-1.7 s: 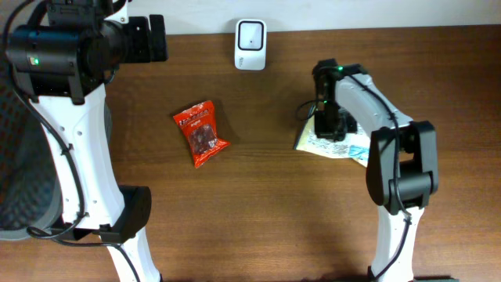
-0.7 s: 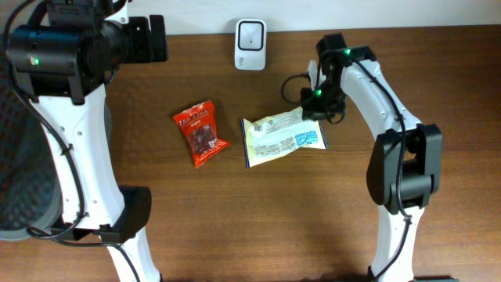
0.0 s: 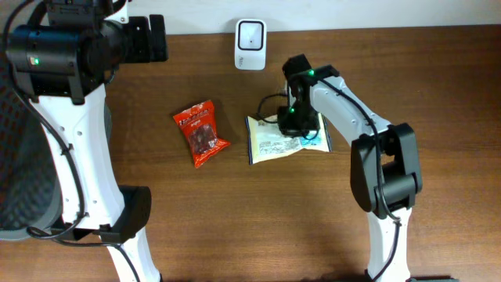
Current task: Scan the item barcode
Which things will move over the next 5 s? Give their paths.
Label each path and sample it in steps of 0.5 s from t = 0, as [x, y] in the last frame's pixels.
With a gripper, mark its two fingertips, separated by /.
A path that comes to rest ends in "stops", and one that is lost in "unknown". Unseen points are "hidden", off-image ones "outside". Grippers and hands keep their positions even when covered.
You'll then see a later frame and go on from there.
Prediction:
red snack packet: [201, 133] [201, 133] [213, 128] [243, 114] [265, 118] [254, 128] [254, 130] [243, 133] [229, 136] stops
pale yellow snack bag: [287, 137] [314, 134] [330, 132] [330, 132] [330, 132] [330, 132] [330, 132] [330, 132] [330, 132] [330, 132] [337, 120]
right gripper: [286, 132]/[309, 132] [242, 126]/[253, 117] [226, 122]/[229, 109] [250, 122]/[252, 110] [262, 127]/[268, 133] [261, 113]/[270, 114] [251, 133]/[263, 132] [242, 134]/[253, 132] [251, 124]/[272, 121] [332, 115]/[353, 107] [354, 121]/[358, 107]

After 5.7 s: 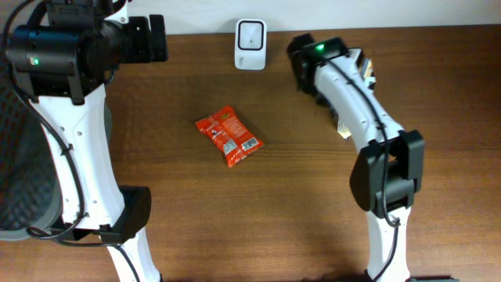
pale yellow snack bag: [353, 92] [334, 102] [314, 111] [295, 121] [281, 114] [263, 95] [255, 81] [250, 69] [243, 43] [234, 52] [411, 113]
right gripper: [333, 106]/[338, 102] [320, 101]/[334, 106] [308, 97]/[330, 110] [295, 92]/[326, 114] [285, 100]/[297, 108] [271, 88]/[272, 84] [258, 79]/[258, 74] [247, 73]/[246, 68] [241, 46]/[243, 41] [236, 59]/[236, 52] [421, 106]/[422, 98]

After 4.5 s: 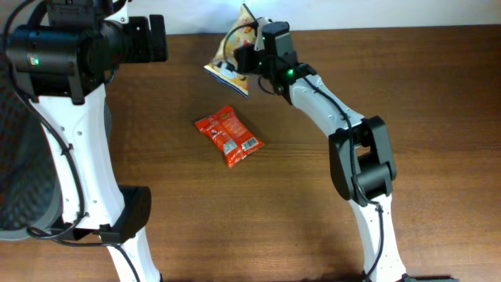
red snack packet: [229, 136] [229, 136] [229, 136] [229, 136] [229, 136] [303, 114] [313, 111] [301, 114] [286, 106] [257, 50] [285, 9]
pale yellow snack bag: [234, 52] [411, 113] [483, 140] stops
right gripper: [236, 59]/[236, 52] [421, 106]/[422, 98] [406, 99]/[408, 91] [310, 98]/[313, 89] [249, 125]/[253, 113] [299, 105]/[306, 102] [307, 106]/[314, 104] [298, 116]/[304, 110] [286, 113]/[289, 105] [259, 61]/[261, 53] [290, 20]/[290, 13]

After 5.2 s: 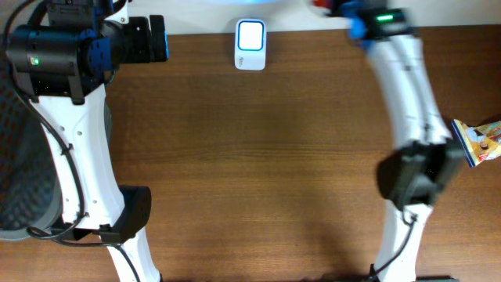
red snack packet: [323, 2] [428, 48] [439, 83] [446, 106] stops
left gripper: [100, 17]/[157, 16] [100, 17]/[157, 16] [100, 17]/[157, 16] [100, 17]/[157, 16] [100, 17]/[157, 16] [100, 17]/[157, 16] [100, 17]/[157, 16] [100, 17]/[157, 16] [102, 17]/[158, 16] [118, 63]/[171, 65] [141, 141]/[190, 148]
right gripper: [329, 11]/[329, 5] [412, 62]/[420, 40] [410, 112]/[427, 70] [397, 156]/[425, 110] [360, 190]/[402, 170] [346, 181]/[391, 167] [345, 173]/[391, 162] [348, 171]/[393, 164] stops

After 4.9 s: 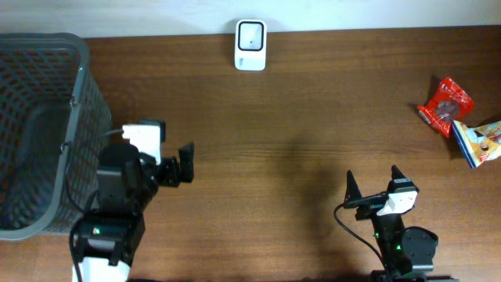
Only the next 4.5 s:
left gripper: [141, 137]/[190, 144] [143, 169]/[189, 174] [135, 173]/[182, 175] [130, 176]/[177, 177] stops

